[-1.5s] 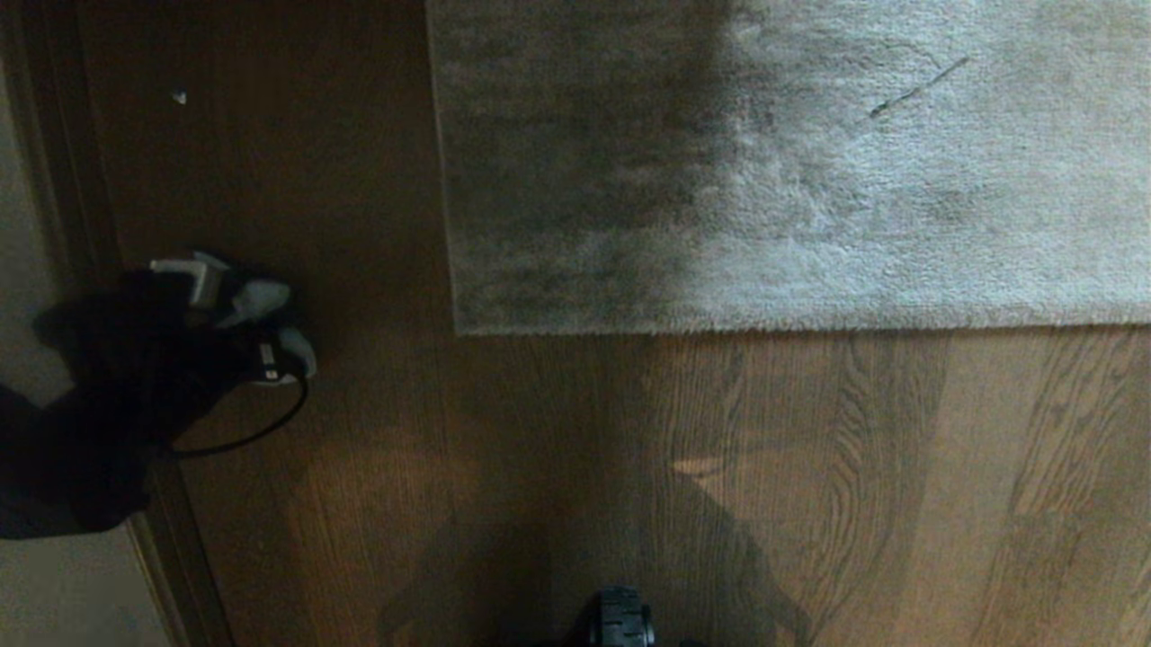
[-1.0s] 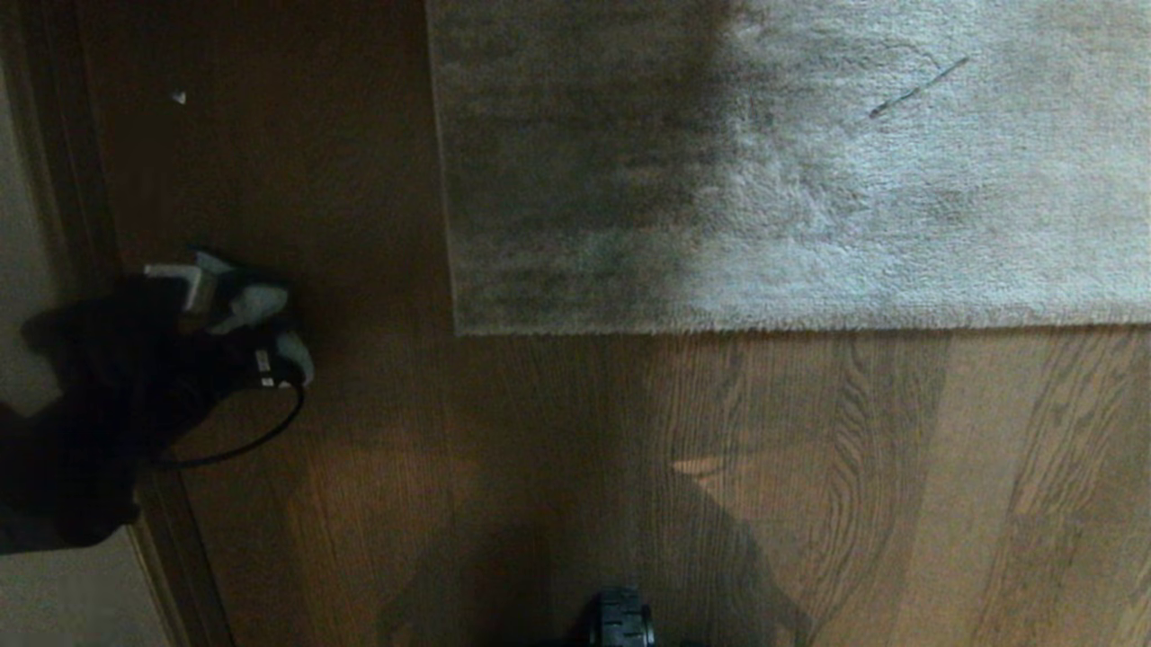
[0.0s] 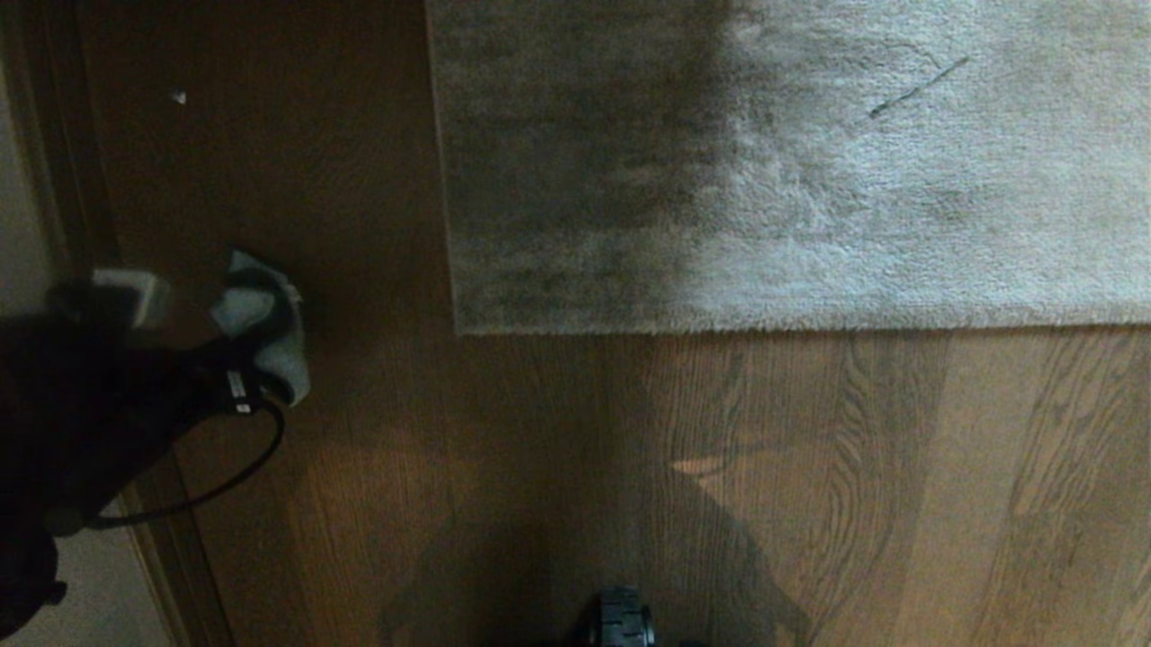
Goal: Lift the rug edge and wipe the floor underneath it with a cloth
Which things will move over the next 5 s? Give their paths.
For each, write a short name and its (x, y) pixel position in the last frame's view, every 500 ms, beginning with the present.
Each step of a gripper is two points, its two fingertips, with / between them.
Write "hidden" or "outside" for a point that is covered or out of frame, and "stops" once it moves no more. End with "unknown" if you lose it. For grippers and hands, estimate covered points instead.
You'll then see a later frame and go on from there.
gray cloth: (263, 327) (255, 396) (247, 466) (238, 533) (224, 574) (216, 587) (206, 580) (187, 566) (176, 559) stops
robot's left gripper: (249, 341)/(252, 341) (223, 369)/(226, 369) (202, 434)/(205, 434) (180, 563)/(183, 563) (144, 641)/(148, 641) outside outside outside outside stops

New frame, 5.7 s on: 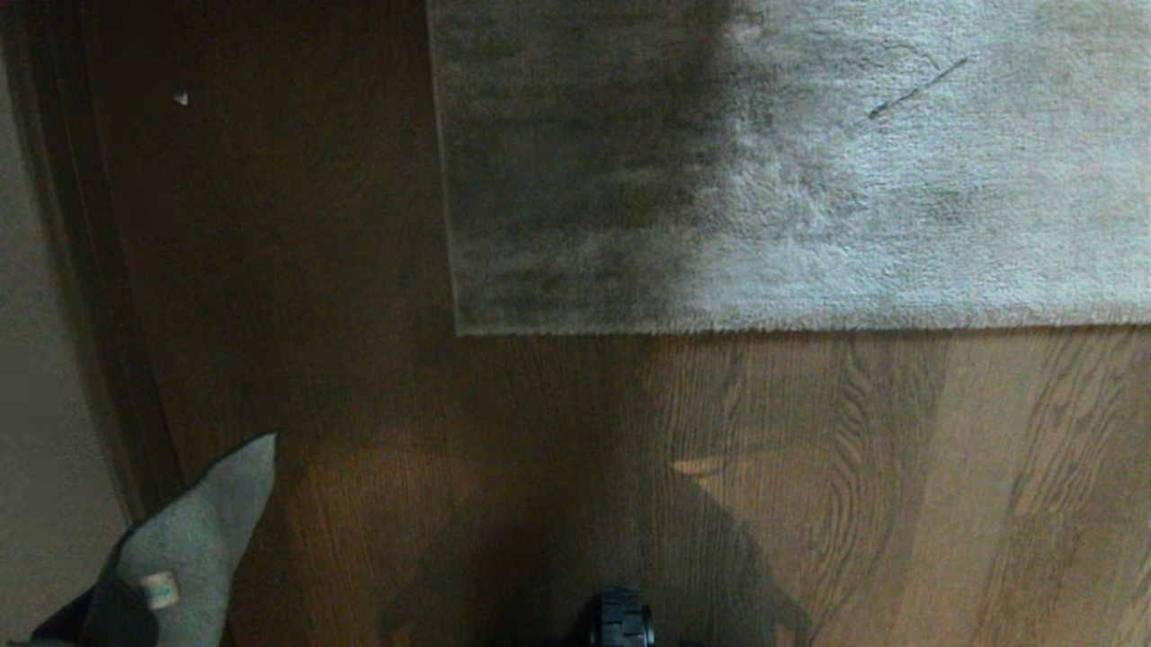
robot's right gripper: outside outside outside outside outside (1093, 484)/(1096, 484) (1085, 538)/(1088, 538) (1044, 543)/(1047, 543) (952, 507)/(954, 506) (873, 446)/(874, 446) (802, 398)/(803, 399)

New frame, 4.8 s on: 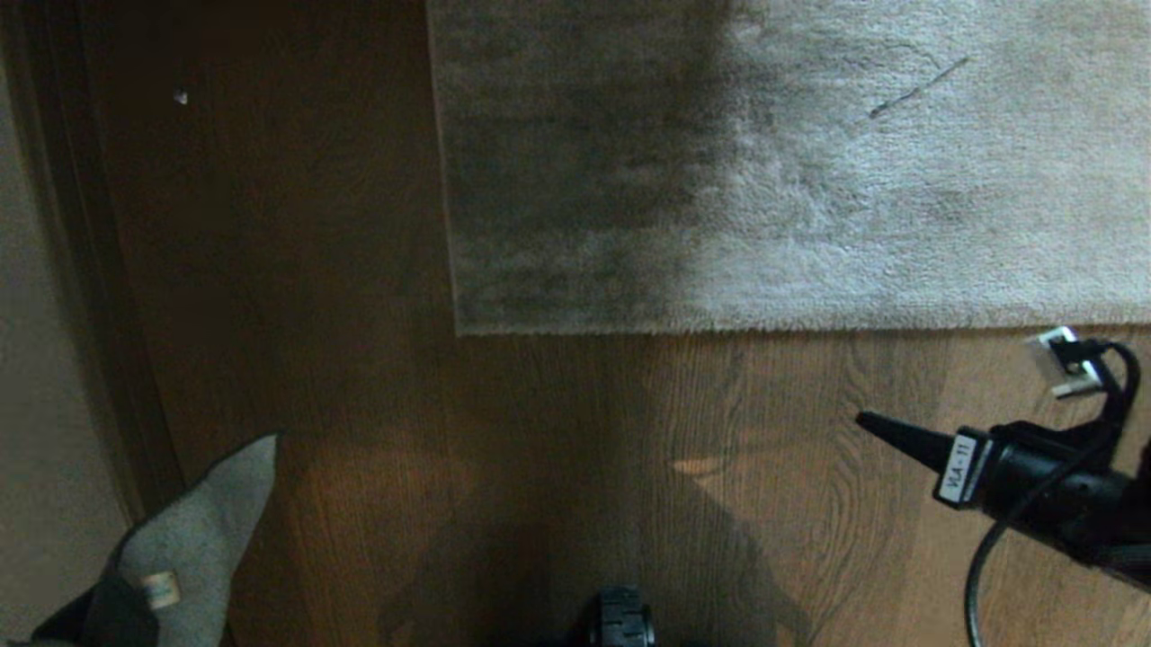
robot's right gripper: (829, 419)/(831, 420) (790, 373)/(791, 374) (763, 354)/(781, 363) (713, 325)/(755, 347) (657, 324)/(710, 349) (629, 324)/(689, 350) (593, 342)/(658, 364) (584, 347)/(650, 368) (575, 344)/(641, 366) (560, 341)/(626, 360) (568, 341)/(633, 360)

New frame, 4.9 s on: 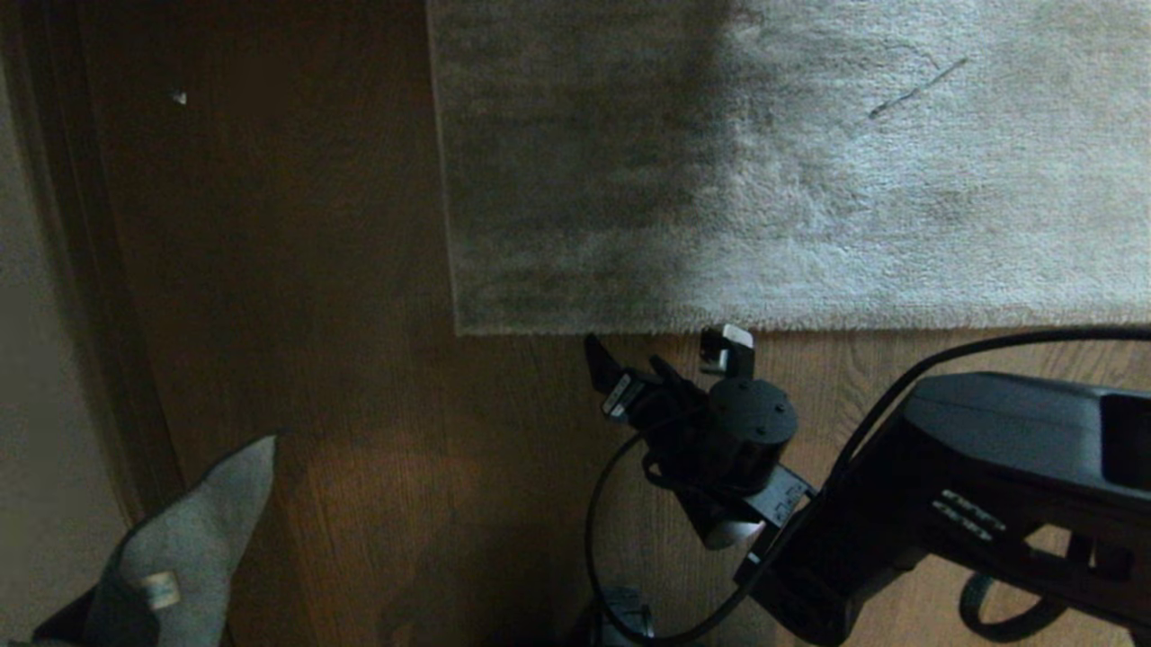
light gray rug: (793, 164) (793, 164) (793, 164) (793, 164) (793, 164) (793, 162) (795, 159) (799, 154) (810, 148) stops
robot's right gripper: (567, 341)/(632, 360) (573, 334)/(637, 355) (572, 322)/(635, 344) (563, 317)/(626, 337) (561, 319)/(623, 338) (567, 308)/(628, 330) (579, 284)/(639, 308) (593, 260)/(653, 287) (603, 241)/(664, 271) (622, 223)/(687, 254) (652, 234)/(720, 262)

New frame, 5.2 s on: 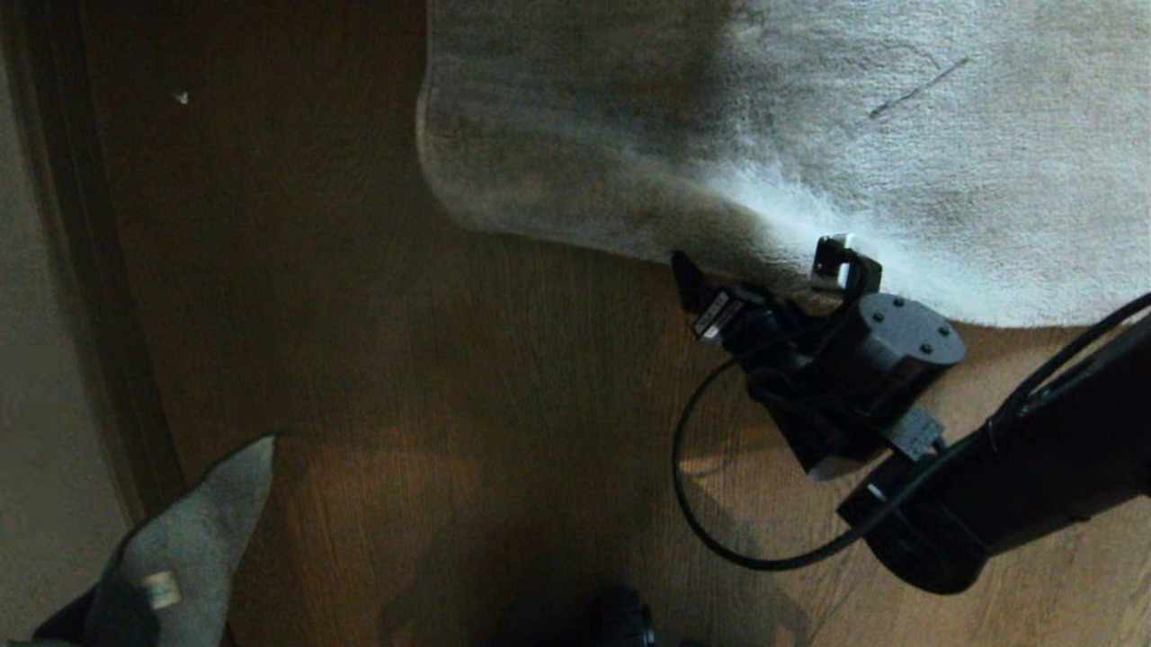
robot's right gripper: (666, 252)/(735, 277) (695, 259)/(765, 285) (713, 206)/(770, 251) (688, 161)/(733, 220) (640, 153)/(688, 213) (587, 171)/(640, 227) (552, 168)/(606, 222) (549, 174)/(603, 226) (558, 179)/(595, 216) (570, 180)/(592, 202) (576, 179)/(592, 196)

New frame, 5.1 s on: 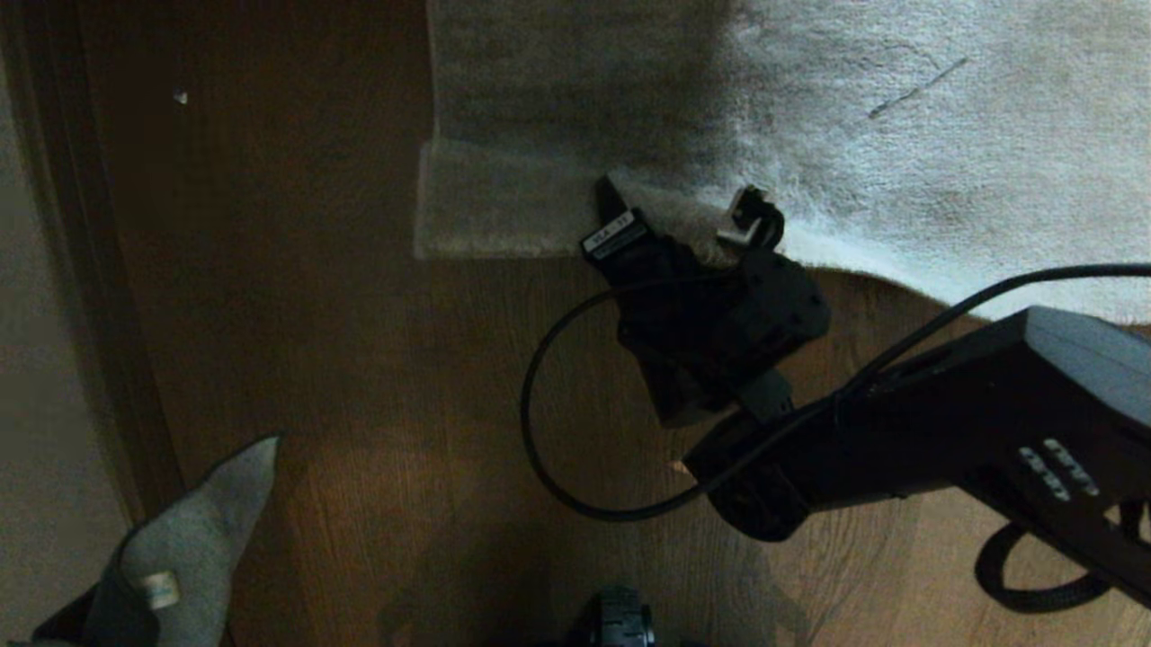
light gray rug: (800, 140) (805, 140) (812, 140) (826, 137) (850, 134) (877, 133) (890, 133) stops
robot's right gripper: (578, 181)/(592, 197) (598, 176)/(608, 188) (624, 153)/(633, 167) (647, 135)/(655, 149) (697, 97)/(703, 114) (746, 59)/(751, 78) (766, 42)/(769, 62) (787, 19)/(789, 41) (798, 8)/(800, 30) (794, 16)/(796, 38) (784, 28)/(787, 49)

